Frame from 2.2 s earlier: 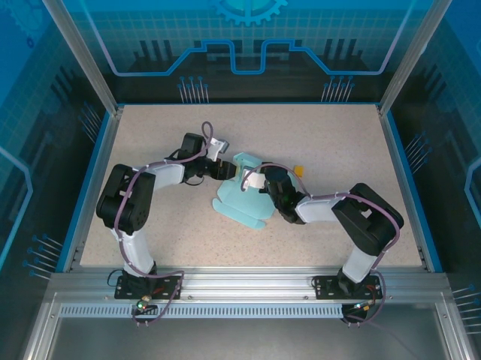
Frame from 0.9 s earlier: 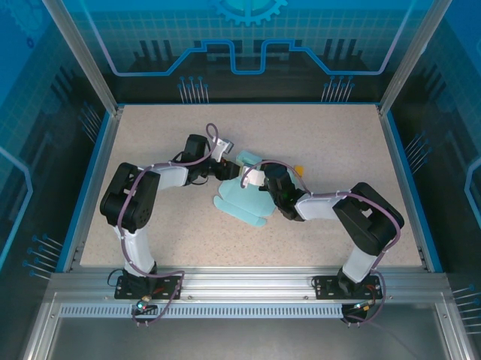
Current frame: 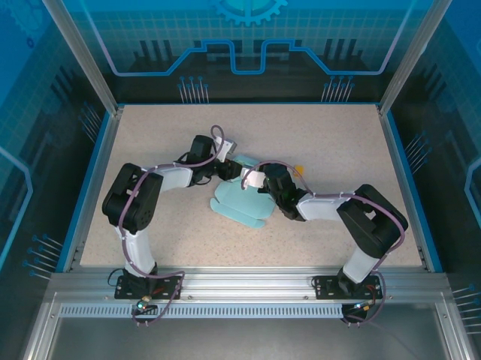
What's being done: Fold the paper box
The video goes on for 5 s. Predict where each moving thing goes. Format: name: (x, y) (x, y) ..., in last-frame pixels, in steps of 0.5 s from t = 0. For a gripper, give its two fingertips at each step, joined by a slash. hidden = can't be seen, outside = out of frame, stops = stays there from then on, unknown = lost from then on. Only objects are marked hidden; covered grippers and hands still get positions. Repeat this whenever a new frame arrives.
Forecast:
robot's left gripper: (234, 165)/(241, 168) (235, 164)/(240, 166) (236, 164)/(240, 165) (235, 165)/(237, 165) (234, 164)/(238, 165) (227, 164)/(237, 166) (221, 167)/(235, 171) (222, 170)/(236, 174) (228, 169)/(238, 172) (231, 168)/(237, 169) (227, 168)/(238, 171)

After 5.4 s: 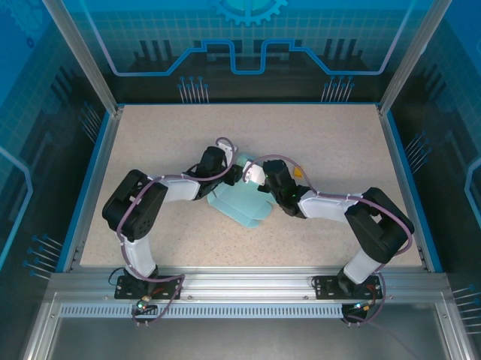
light blue paper box: (247, 189) (248, 190) (250, 193) (253, 195) (255, 200) stops
robot's left gripper: (231, 165)/(240, 169) (237, 166)/(240, 167) (237, 169)/(239, 169) (241, 173)/(242, 174) (244, 176)/(247, 178) stops
robot's right gripper: (264, 166)/(264, 165) (263, 166)/(264, 165) (262, 166)/(264, 161) (264, 160)/(272, 153) (268, 151)/(277, 146) (255, 166)/(262, 164) (250, 168)/(257, 166) (251, 167)/(258, 164) (251, 168)/(258, 165) (250, 170)/(257, 168) (250, 171)/(256, 169)

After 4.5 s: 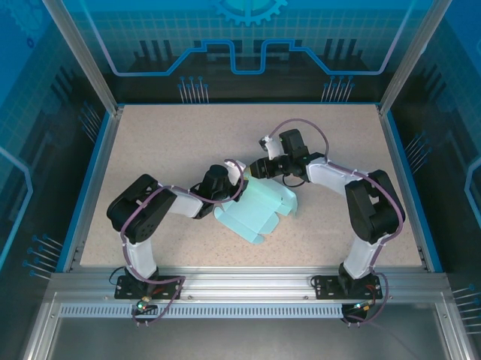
light blue paper box: (255, 202) (255, 202) (254, 202) (250, 196) (247, 195) stops
robot's left gripper: (244, 178)/(246, 180) (244, 178)/(246, 179) (241, 178)/(243, 179) (230, 178)/(231, 179) (225, 180)/(227, 180) stops
robot's right gripper: (250, 171)/(257, 168) (250, 171)/(256, 169) (261, 158)/(268, 157) (272, 163)/(285, 158) (264, 181)/(278, 175) (257, 182)/(270, 178) (253, 179)/(265, 177) (264, 190)/(278, 187) (268, 197)/(283, 195) (264, 192)/(278, 191) (260, 188)/(273, 188)

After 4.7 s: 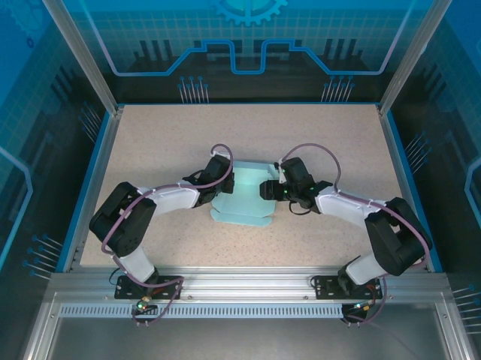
robot's right gripper: (263, 189)/(276, 189) (257, 187)/(269, 186) (250, 190)/(262, 189) (255, 190)/(268, 187) (268, 181)/(281, 176) (298, 170)/(312, 168) (290, 183)/(302, 182) (280, 183)/(291, 182) (274, 187)/(283, 185) (269, 184)/(276, 181) (265, 182)/(271, 178)

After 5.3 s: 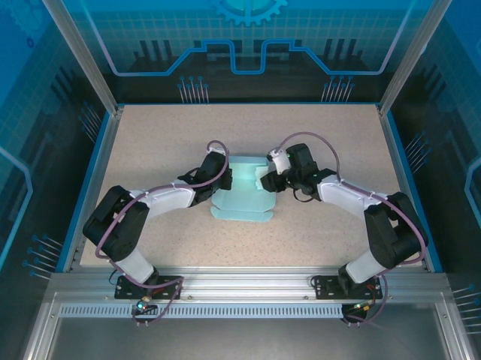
robot's right gripper: (262, 180)/(270, 176) (262, 178)/(269, 174) (265, 173)/(270, 172) (269, 170)/(271, 170) (269, 168)/(271, 167) (269, 167)/(271, 166) (267, 173)/(273, 170) (269, 173)/(273, 171) (269, 171)/(273, 170) (262, 179)/(274, 174) (262, 173)/(275, 171)

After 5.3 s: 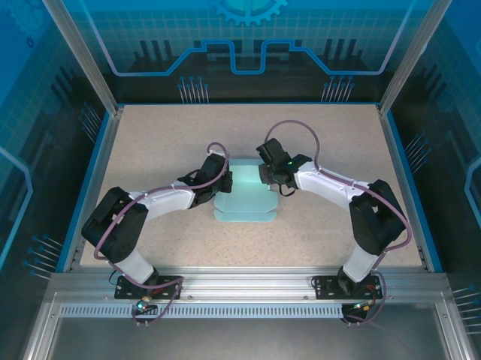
light blue paper box: (245, 190) (248, 189) (250, 187) (251, 186) (248, 189) (245, 191) (242, 190) (234, 188) (233, 183) (233, 179) (233, 175)
robot's left gripper: (224, 176)/(226, 176) (225, 176)/(226, 176) (226, 175)/(228, 176) (226, 176)/(227, 176) (225, 176)/(227, 176) (225, 176)/(227, 176) (223, 177)/(225, 177) (215, 177)/(217, 178) (215, 178)/(217, 179) (219, 170)/(227, 173) (214, 150)/(226, 153)
robot's right gripper: (266, 173)/(276, 171) (269, 171)/(273, 170) (270, 166)/(273, 166) (269, 165)/(272, 164) (266, 170)/(277, 167) (258, 167)/(273, 164) (265, 163)/(280, 159) (278, 162)/(293, 159) (280, 171)/(295, 168) (280, 171)/(295, 168) (276, 171)/(290, 169)

